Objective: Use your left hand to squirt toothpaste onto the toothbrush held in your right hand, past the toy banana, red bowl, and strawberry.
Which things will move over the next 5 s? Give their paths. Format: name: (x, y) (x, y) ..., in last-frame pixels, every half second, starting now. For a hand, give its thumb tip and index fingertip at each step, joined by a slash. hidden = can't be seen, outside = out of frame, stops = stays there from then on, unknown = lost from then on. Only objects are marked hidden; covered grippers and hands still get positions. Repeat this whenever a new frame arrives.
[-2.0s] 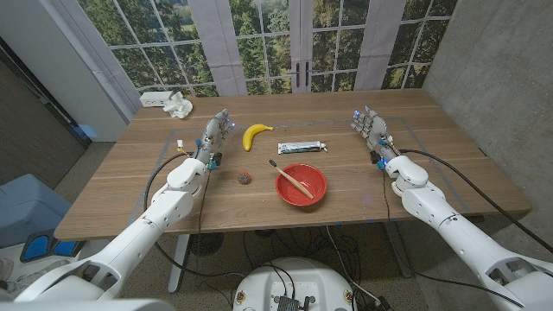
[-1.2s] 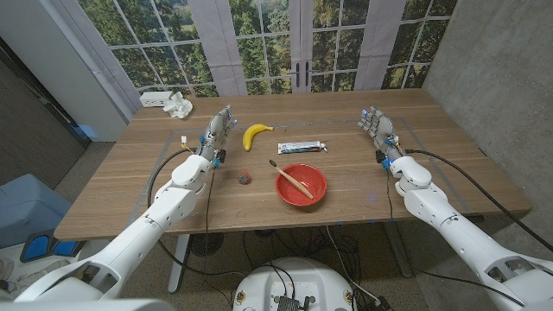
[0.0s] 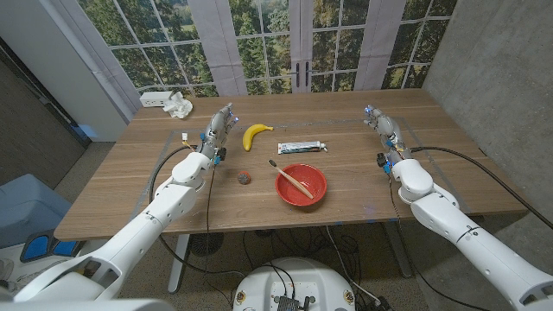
right robot hand: (369, 106)/(366, 110) (364, 108)/(363, 111) (357, 110)/(361, 111) (350, 114)/(354, 110) (342, 116)/(348, 111) (335, 119)/(342, 112) (331, 122)/(337, 114) (326, 126)/(332, 117) (321, 131)/(327, 122) (315, 137)/(322, 128) (310, 143)/(317, 133)

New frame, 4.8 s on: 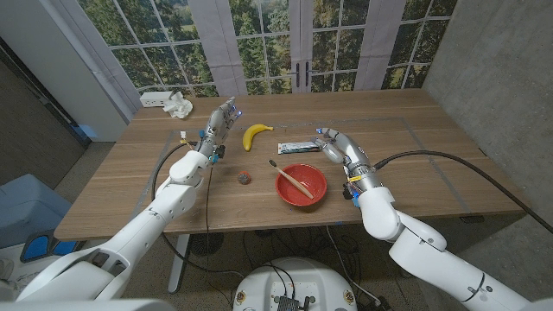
right robot hand: (312, 140)/(319, 130) (308, 147)/(314, 136) (303, 154)/(309, 141) (298, 160)/(305, 147) (296, 166)/(301, 153) (294, 171)/(300, 159) (293, 176)/(299, 164) (292, 181)/(299, 169) (292, 181)/(298, 171) stops

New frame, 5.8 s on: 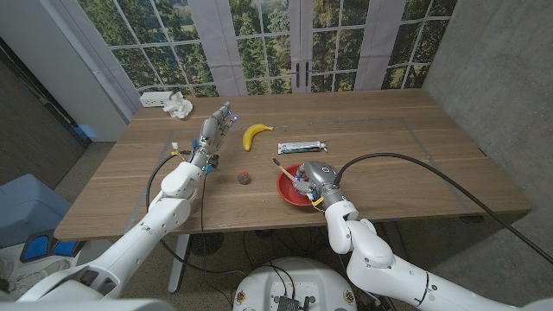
wooden toothbrush: (294, 179) (295, 173) (297, 169) (300, 166) (304, 164) (308, 162) (310, 162) (312, 162) (314, 161) stops
left robot hand: (229, 102)/(236, 117) (228, 102)/(236, 117) (231, 102)/(237, 116) (237, 100)/(240, 115) (246, 99)/(246, 114) (253, 98)/(251, 112) (262, 98)/(257, 111) (270, 99)/(263, 111) (278, 108)/(274, 109) (284, 117)/(284, 107) (288, 124)/(288, 112)
right robot hand: (293, 183)/(298, 176) (295, 178)/(299, 171) (297, 174)/(301, 167) (301, 172)/(305, 164) (305, 170)/(309, 163) (308, 169)/(312, 162) (311, 169)/(314, 162) (314, 169)/(316, 162) (316, 169)/(318, 161) stops

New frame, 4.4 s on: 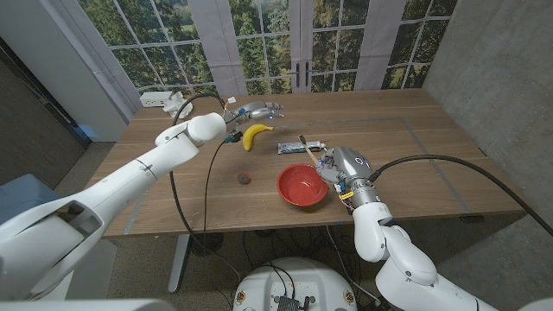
wooden toothbrush: (315, 160) (317, 160) (318, 159) (321, 157) (324, 156) (326, 156) (328, 156) stops
left robot hand: (283, 116)/(283, 106) (288, 123)/(287, 111) (289, 127)/(289, 115) (292, 133)/(293, 119) (293, 137)/(295, 124) (295, 141)/(298, 128) (296, 144)/(302, 131) (298, 147)/(305, 134) (300, 149)/(307, 137) stops
right robot hand: (317, 169)/(320, 161) (318, 169)/(321, 161) (320, 168)/(323, 160) (323, 167)/(325, 159) (326, 166)/(328, 159) (327, 165)/(330, 159) (329, 164)/(332, 158) stops

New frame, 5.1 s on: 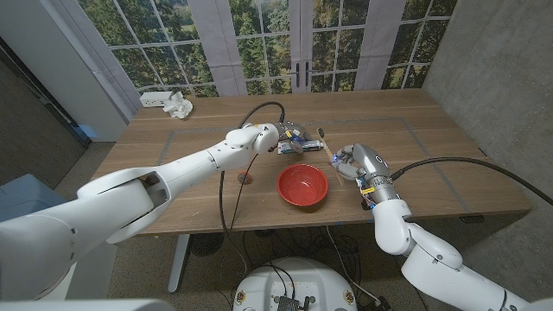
toothpaste tube: (302, 147) (302, 145) (299, 143) (294, 136) (287, 126) (280, 120) (275, 114) (271, 108) (272, 99) (275, 92) (278, 89)
left robot hand: (302, 153)/(308, 140) (302, 151)/(307, 140) (299, 148)/(304, 138) (293, 143)/(299, 133) (285, 134)/(292, 124) (277, 128)/(287, 116) (271, 123)/(282, 111) (267, 117)/(277, 106) (267, 109)/(278, 98) (269, 106)/(281, 93) (273, 106)/(284, 90)

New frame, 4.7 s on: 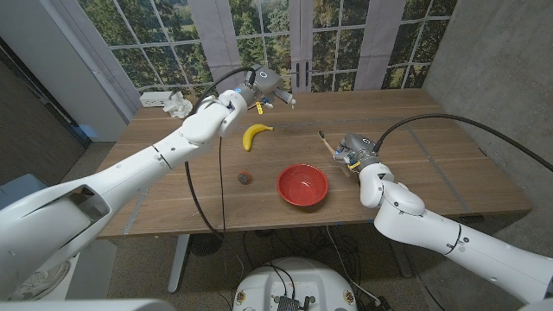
wooden toothbrush: (334, 153) (333, 152) (331, 150) (329, 148) (329, 146) (330, 143) (327, 141) (325, 140) (323, 138) (322, 136) (320, 135)
toothpaste tube: (276, 90) (279, 88) (282, 87) (286, 86) (289, 86) stops
left robot hand: (270, 105)/(282, 91) (274, 106)/(285, 89) (277, 106)/(288, 88) (280, 106)/(291, 88) (283, 107)/(295, 87) (287, 110)/(300, 89) (288, 114)/(301, 89) (288, 118)/(302, 89) (286, 120)/(301, 90) stops
right robot hand: (334, 157)/(338, 151) (332, 155)/(336, 149) (330, 153)/(335, 147) (328, 150)/(333, 144) (327, 148)/(334, 143) (329, 146)/(334, 141) (326, 144)/(331, 139) (323, 142)/(329, 137) (321, 139)/(327, 134) (320, 137)/(325, 131) (318, 136)/(324, 130)

